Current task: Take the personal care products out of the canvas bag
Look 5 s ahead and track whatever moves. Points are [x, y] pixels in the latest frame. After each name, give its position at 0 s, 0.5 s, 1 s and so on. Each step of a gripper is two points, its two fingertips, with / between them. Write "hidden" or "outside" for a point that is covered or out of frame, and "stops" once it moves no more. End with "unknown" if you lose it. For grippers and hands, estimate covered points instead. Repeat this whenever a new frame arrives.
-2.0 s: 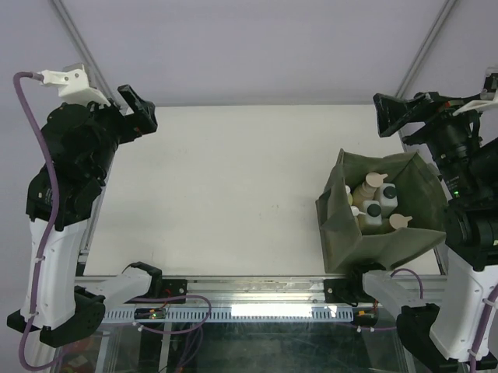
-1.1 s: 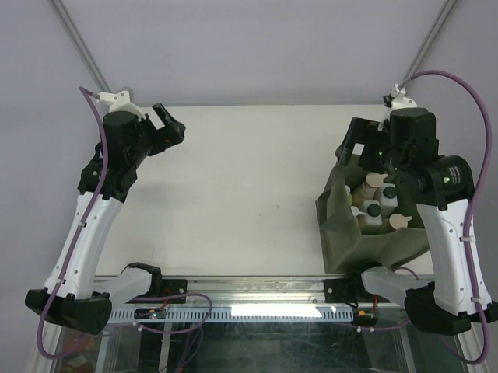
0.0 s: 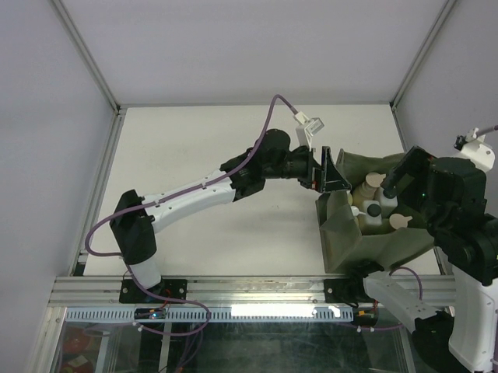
beige pump bottle: [366, 192] [366, 192] [366, 192] [365, 192] [365, 192] [365, 192] [366, 190] [369, 185] [370, 178] [366, 177] [354, 167]
robot's left gripper: [332, 179]/[350, 185] [334, 186]/[351, 192] [324, 197]/[337, 203] [325, 195]/[338, 204] [325, 192]/[338, 203] [325, 189]/[339, 201] [322, 185]/[342, 199] [317, 175]/[340, 186] [298, 160]/[325, 168] [288, 163]/[316, 169] [278, 154]/[307, 158]
robot's right gripper: [391, 171]/[425, 190] [369, 184]/[402, 199] [357, 204]/[383, 221] [369, 177]/[392, 190] [362, 172]/[384, 183] [362, 177]/[378, 185] [364, 180]/[378, 185] [372, 165]/[388, 170] [375, 157]/[392, 162] [375, 144]/[393, 149] [356, 135]/[373, 136]

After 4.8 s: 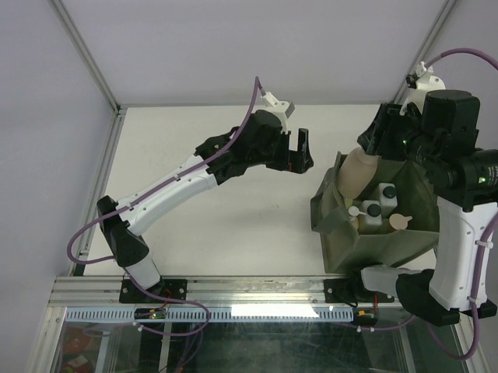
beige pump bottle: [358, 169] [333, 164] [287, 157] [258, 150] [246, 145] [245, 143] [244, 140] stops
robot's left gripper: [283, 157]/[311, 162] [254, 138]/[284, 139] [222, 128]/[254, 125] [184, 134]/[217, 127] [176, 140]/[210, 134] [174, 138]/[209, 134] [176, 138]/[210, 134] [185, 138]/[218, 135] [228, 147]/[256, 147] [309, 169]/[332, 175] [327, 182]/[346, 187]
robot's right gripper: [362, 139]/[379, 141] [329, 117]/[343, 116] [276, 114]/[289, 111] [241, 129]/[253, 125] [227, 121]/[239, 117] [229, 118]/[240, 115] [230, 120]/[241, 117] [235, 115]/[258, 107] [302, 126]/[330, 121] [356, 179]/[379, 184] [346, 219]/[363, 226]

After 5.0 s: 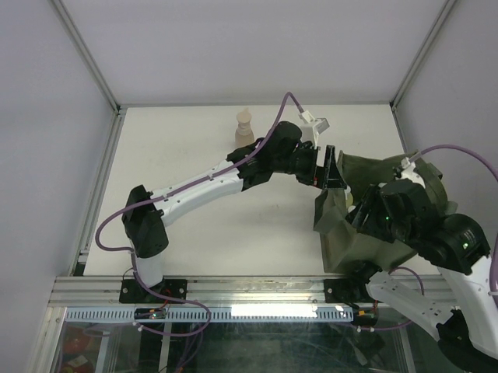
yellow-green pump bottle: [345, 200] [345, 200] [345, 200] [345, 200] [345, 199] [346, 196] [348, 193] [350, 192] [349, 197] [350, 193] [352, 186]
robot's left gripper: [327, 181]/[346, 186] [325, 198]/[334, 201] [324, 199]/[331, 202] [323, 199]/[328, 202] [322, 195]/[328, 197] [320, 192]/[328, 196] [314, 192]/[332, 200] [312, 191]/[333, 201] [310, 192]/[332, 202] stops
robot's right gripper: [348, 216]/[366, 223] [341, 225]/[356, 234] [352, 194]/[370, 200] [336, 182]/[355, 185] [330, 182]/[349, 184] [337, 184]/[344, 185] [342, 177]/[350, 178] [347, 173]/[355, 174] [344, 177]/[352, 179] [345, 180]/[352, 182] [355, 162]/[363, 164]

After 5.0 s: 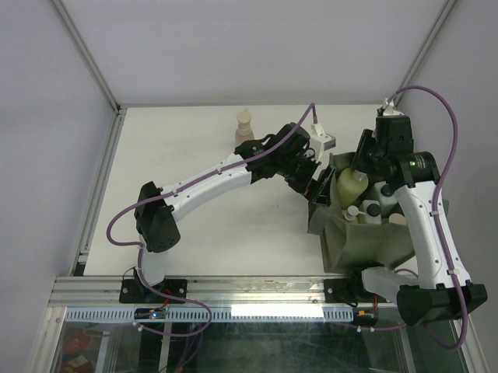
yellow-green pump bottle: [352, 186] [355, 187] [356, 178] [355, 170] [345, 192] [351, 195] [353, 197] stops
robot's left gripper: [310, 189]/[330, 203] [307, 187]/[327, 201] [296, 180]/[320, 192] [277, 170]/[303, 178] [273, 167]/[299, 174] [316, 166]/[337, 173] [334, 177]/[351, 185] [318, 203]/[330, 208] [316, 207]/[327, 214] [314, 201]/[329, 213] [321, 188]/[340, 195]
robot's right gripper: [354, 161]/[362, 164] [357, 167]/[365, 169] [364, 149]/[372, 151] [359, 133]/[367, 135] [347, 119]/[347, 119] [360, 170]/[361, 170] [349, 207]/[358, 211] [344, 233]/[352, 238] [348, 195]/[374, 203] [347, 205]/[370, 220] [348, 210]/[376, 218]

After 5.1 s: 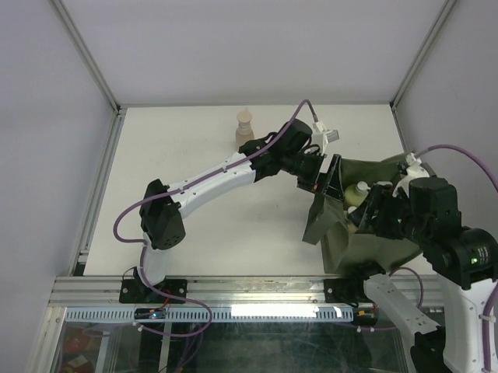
robot's left gripper: [326, 195]/[344, 200] [323, 209]/[339, 211] [324, 214]/[330, 216] [327, 215]/[331, 217] [324, 206]/[336, 212] [326, 180]/[344, 191] [363, 196]/[372, 207] [358, 241]/[363, 252] [355, 246]/[358, 256] [347, 230]/[350, 239] [345, 227]/[348, 237]
robot's right gripper: [350, 215]/[370, 220] [319, 250]/[330, 253] [333, 225]/[351, 230] [366, 193]/[392, 203] [370, 189]/[393, 200] [386, 161]/[416, 177] [392, 160]/[424, 177] [373, 180]/[404, 192] [383, 191]/[405, 200] [380, 191]/[402, 198] [374, 195]/[398, 196]

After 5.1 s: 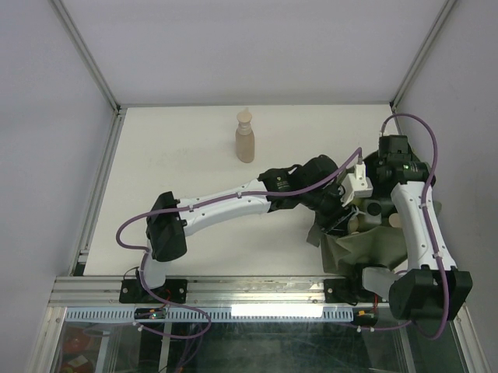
white bottle with black cap: [382, 198] [382, 198] [381, 198] [380, 196] [380, 193] [381, 190] [381, 186] [380, 184] [372, 181] [366, 170] [360, 164]
robot's left gripper: [345, 227]/[348, 237] [346, 222]/[349, 233] [348, 223]/[350, 233] [348, 225]/[352, 236] [349, 221]/[355, 239] [345, 211]/[357, 237] [341, 193]/[358, 219] [330, 182]/[350, 207] [313, 174]/[336, 195] [305, 165]/[330, 182] [287, 158]/[315, 171]
robot's right gripper: [373, 194]/[396, 196] [371, 193]/[390, 193] [370, 192]/[385, 192] [371, 186]/[386, 188] [376, 175]/[392, 179] [383, 171]/[399, 177] [380, 172]/[396, 179] [380, 171]/[396, 178] [376, 169]/[392, 175] [376, 151]/[392, 158] [361, 145]/[375, 152]

